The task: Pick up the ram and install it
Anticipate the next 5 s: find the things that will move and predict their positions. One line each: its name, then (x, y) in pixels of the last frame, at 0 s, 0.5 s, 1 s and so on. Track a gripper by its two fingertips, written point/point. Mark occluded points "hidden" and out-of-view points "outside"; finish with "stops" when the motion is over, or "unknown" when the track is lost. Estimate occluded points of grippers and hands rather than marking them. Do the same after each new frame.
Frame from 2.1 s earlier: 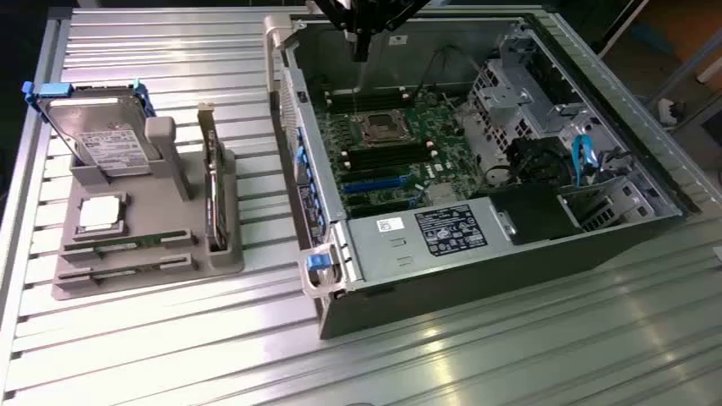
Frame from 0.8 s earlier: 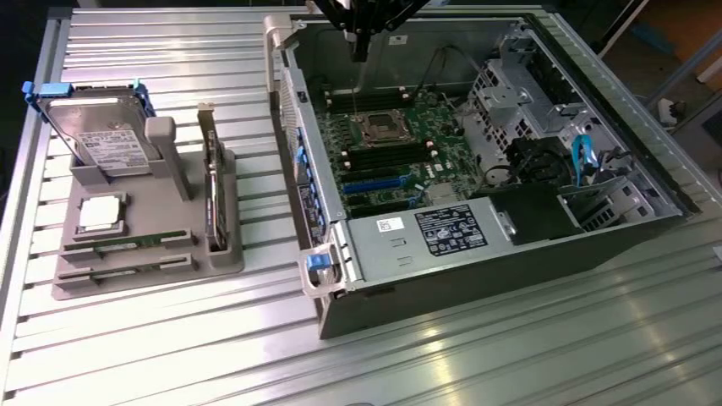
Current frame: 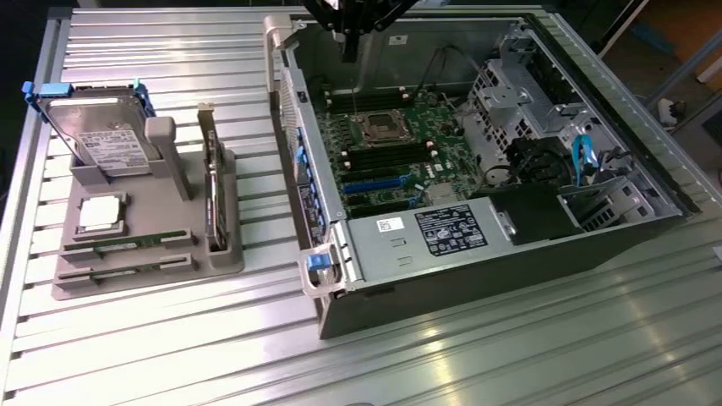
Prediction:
gripper: (349, 56)/(349, 56) (334, 57)/(334, 57) (324, 58)/(324, 58) (308, 59)/(308, 59) (296, 60)/(295, 60) (284, 60)/(284, 60) (271, 61)/(270, 61) (259, 62)/(259, 62) (232, 64)/(231, 64) (211, 66)/(210, 66) (197, 68)/(196, 68)

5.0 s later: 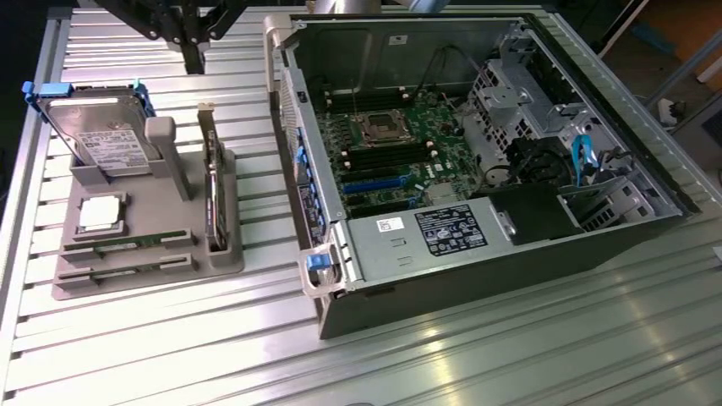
gripper: (197, 68)/(196, 68) (182, 69)/(182, 69) (166, 71)/(165, 71) (150, 73)/(149, 73) (129, 75)/(129, 75) (112, 76)/(111, 76) (107, 76)/(106, 76) (107, 76)/(106, 76) (107, 77)/(106, 77) (106, 81)/(106, 81) (106, 90)/(105, 90)

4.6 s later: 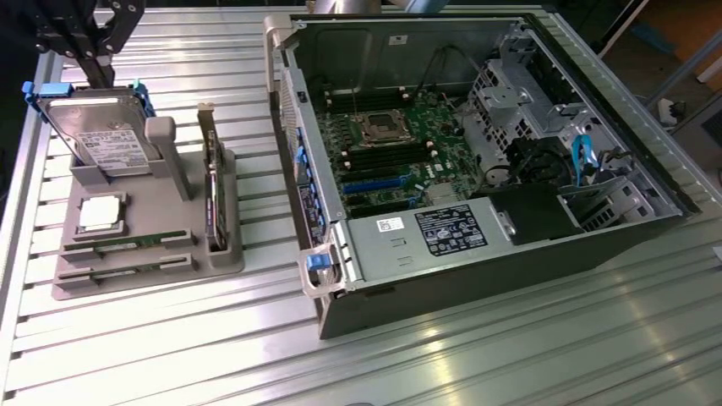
gripper: (106, 83)/(106, 83) (105, 91)/(105, 91) (105, 100)/(104, 100) (103, 110)/(103, 110) (103, 118)/(102, 118) (102, 128)/(101, 128) (101, 136)/(100, 136) stops

